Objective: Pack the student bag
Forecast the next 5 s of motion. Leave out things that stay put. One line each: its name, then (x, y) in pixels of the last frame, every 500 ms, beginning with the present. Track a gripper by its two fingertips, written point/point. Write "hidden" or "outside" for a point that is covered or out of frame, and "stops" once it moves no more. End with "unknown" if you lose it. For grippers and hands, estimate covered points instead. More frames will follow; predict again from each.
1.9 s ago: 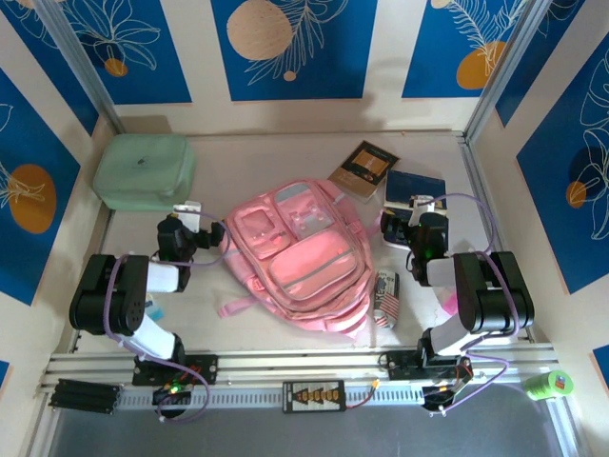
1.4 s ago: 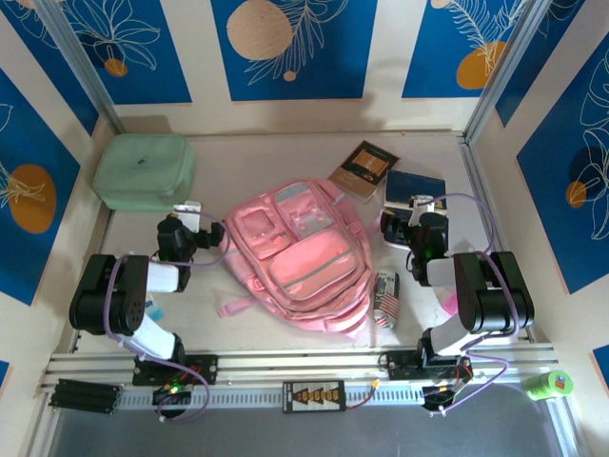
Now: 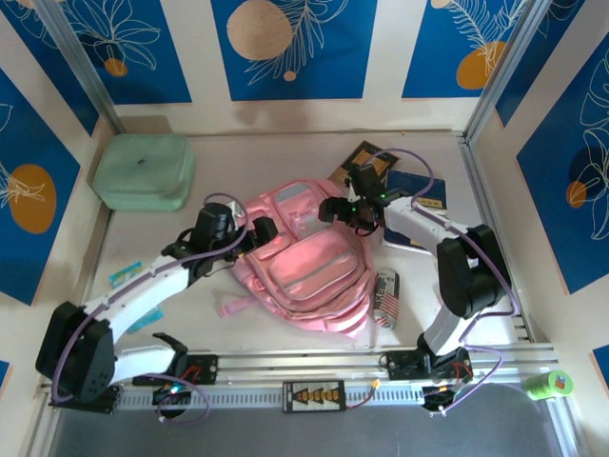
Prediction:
pink backpack: (299, 255) (292, 253) (270, 234) (269, 231) (270, 216) (270, 191) (272, 189) (270, 188) (274, 186) (284, 179) (287, 176)
brown and black book: (364, 170) (364, 170) (364, 170) (364, 170) (366, 169) (371, 168) (373, 167) (373, 167) (377, 166) (381, 166) (383, 166)
dark blue notebook: (415, 194) (415, 194) (415, 194) (415, 194) (417, 195) (420, 195) (422, 195) (422, 195) (426, 195) (430, 195) (431, 195)
robot's left gripper: (249, 243)/(273, 229) (242, 239)/(266, 224) (230, 195)/(258, 187) (232, 223)/(260, 213) (237, 229)/(265, 219) (237, 191)/(264, 183) (236, 192)/(265, 185) (253, 241)/(281, 229) (260, 240)/(287, 226) (255, 218)/(283, 209) (269, 210)/(301, 211)
robot's right gripper: (326, 215)/(354, 220) (316, 232)/(342, 238) (292, 222)/(316, 230) (318, 209)/(343, 220) (312, 213)/(333, 225) (317, 209)/(337, 223) (325, 194)/(337, 203) (326, 187)/(335, 194) (329, 192)/(329, 192) (339, 186)/(339, 186) (333, 183)/(333, 184)

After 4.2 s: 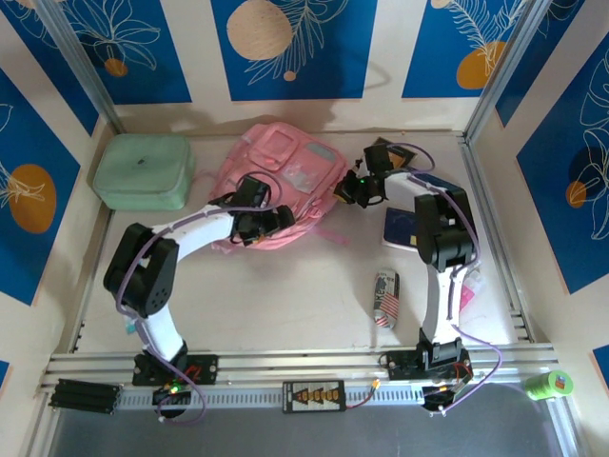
pink backpack: (277, 186) (288, 175) (287, 177) stops
robot's left gripper: (260, 235)/(288, 223) (248, 212)/(279, 205) (293, 216)/(316, 219) (306, 214)/(317, 215) (305, 210)/(313, 210) (307, 209)/(311, 209) (294, 217)/(294, 217) (274, 228)/(281, 228) (275, 230)/(282, 229) (273, 230)/(279, 229) (275, 230)/(276, 230)
robot's right gripper: (335, 194)/(335, 195) (336, 184)/(336, 184) (332, 182)/(333, 182) (330, 188)/(330, 188) stops

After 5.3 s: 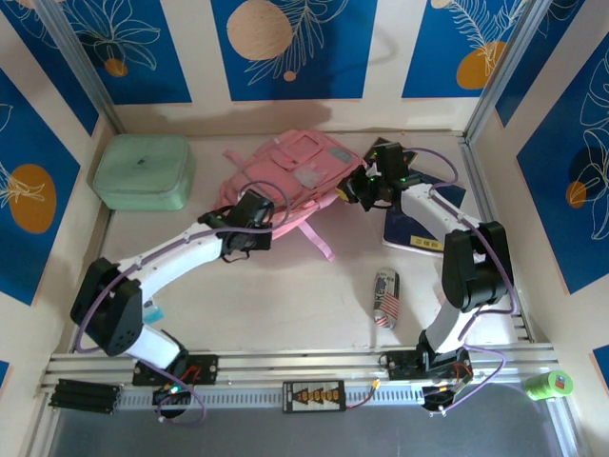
pink backpack: (286, 183) (281, 193) (269, 201) (274, 200) (274, 200) (276, 199) (279, 197) (283, 193) (288, 195) (291, 192) (292, 189)
robot's left gripper: (259, 237)/(259, 237) (266, 248)/(266, 248) (278, 250)/(278, 250) (295, 242)/(295, 242) (295, 243)/(295, 243) (283, 247)/(283, 247) (253, 244)/(253, 244) (249, 241)/(249, 241) (274, 249)/(274, 249) (302, 243)/(302, 243) (303, 244)/(303, 244)
robot's right gripper: (339, 189)/(339, 190) (338, 192)/(339, 193) (338, 181)/(349, 192) (318, 215)/(332, 230) (309, 220)/(320, 231) (315, 227)/(316, 229) (322, 216)/(324, 217) (331, 206)/(333, 207) (337, 193)/(349, 201) (339, 211)/(354, 226) (322, 229)/(337, 247)

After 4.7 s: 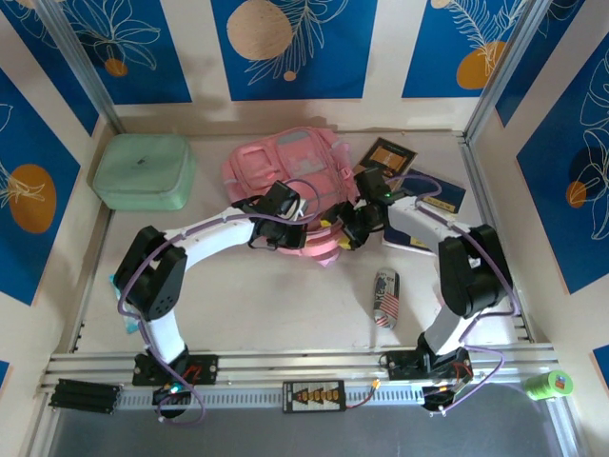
pink backpack: (292, 189) (292, 188) (291, 187) (291, 186) (290, 185) (290, 184) (280, 187) (271, 189) stops
brown and black book: (383, 166) (383, 166) (383, 166) (383, 166) (383, 166) (383, 166) (383, 166) (383, 166) (382, 167) (380, 172) (370, 189)
robot's left gripper: (303, 243)/(303, 243) (303, 244)/(303, 244) (299, 246)/(299, 246) (275, 243)/(275, 243) (250, 233)/(250, 233) (238, 218)/(238, 218) (218, 215)/(226, 215) (197, 209)/(220, 205) (211, 201)/(240, 192) (218, 201)/(245, 192) (229, 201)/(257, 193)
robot's right gripper: (326, 225)/(340, 241) (320, 225)/(335, 244) (324, 233)/(333, 244) (331, 227)/(336, 232) (332, 225)/(336, 229) (332, 222)/(335, 226) (311, 229)/(315, 232) (285, 215)/(299, 226) (356, 177)/(372, 189) (360, 162)/(375, 174) (359, 174)/(374, 185)

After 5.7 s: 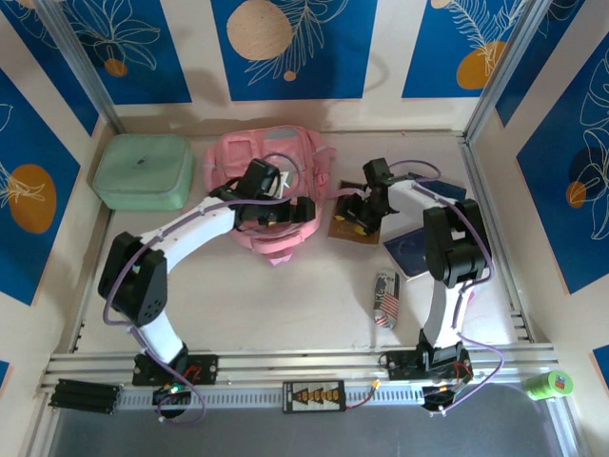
brown and black book: (357, 213) (353, 224) (351, 230) (351, 230) (350, 230) (350, 230) (349, 230) (349, 229) (351, 226) (358, 221) (352, 209)
robot's left gripper: (284, 217)/(312, 214) (307, 207)/(331, 205) (332, 229)/(351, 231) (326, 234)/(345, 237) (324, 236)/(342, 240) (325, 237)/(342, 241) (326, 237)/(339, 240) (326, 237)/(339, 240) (326, 237)/(339, 240) (322, 226)/(344, 230) (281, 195)/(311, 191)
robot's right gripper: (340, 220)/(356, 230) (348, 221)/(363, 233) (370, 222)/(382, 229) (370, 229)/(381, 236) (369, 233)/(379, 238) (369, 234)/(377, 238) (367, 230)/(372, 232) (370, 231)/(373, 232) (372, 233)/(374, 233) (374, 225)/(375, 225) (377, 204)/(377, 204)

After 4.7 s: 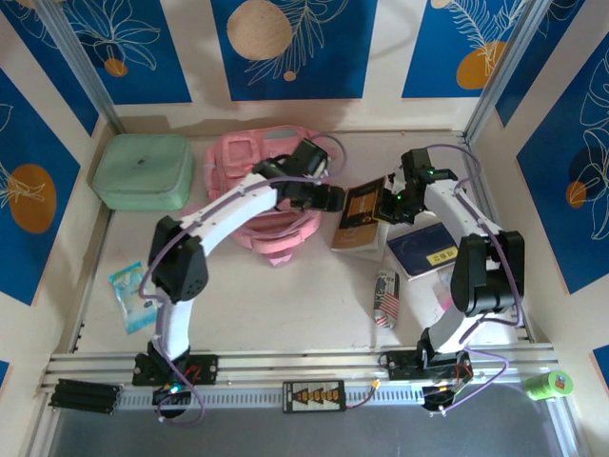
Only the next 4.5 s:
brown and black book: (361, 219) (342, 203) (307, 199) (291, 207) (293, 212) (296, 213) (298, 208) (282, 172) (276, 154) (283, 158)
robot's left gripper: (312, 202)/(337, 205) (277, 198)/(305, 192) (240, 196)/(268, 184) (244, 217)/(269, 204) (264, 215)/(280, 206) (277, 214)/(287, 207) (285, 206)/(287, 204) (268, 165)/(270, 163) (260, 159)/(261, 157) (275, 158)/(276, 155)
robot's right gripper: (377, 218)/(378, 218) (367, 196)/(368, 196) (313, 193)/(313, 194) (316, 212)/(326, 216) (317, 216)/(327, 219) (320, 222)/(325, 224) (325, 222)/(336, 226) (321, 188)/(331, 202) (310, 176)/(313, 198) (297, 167)/(295, 191)

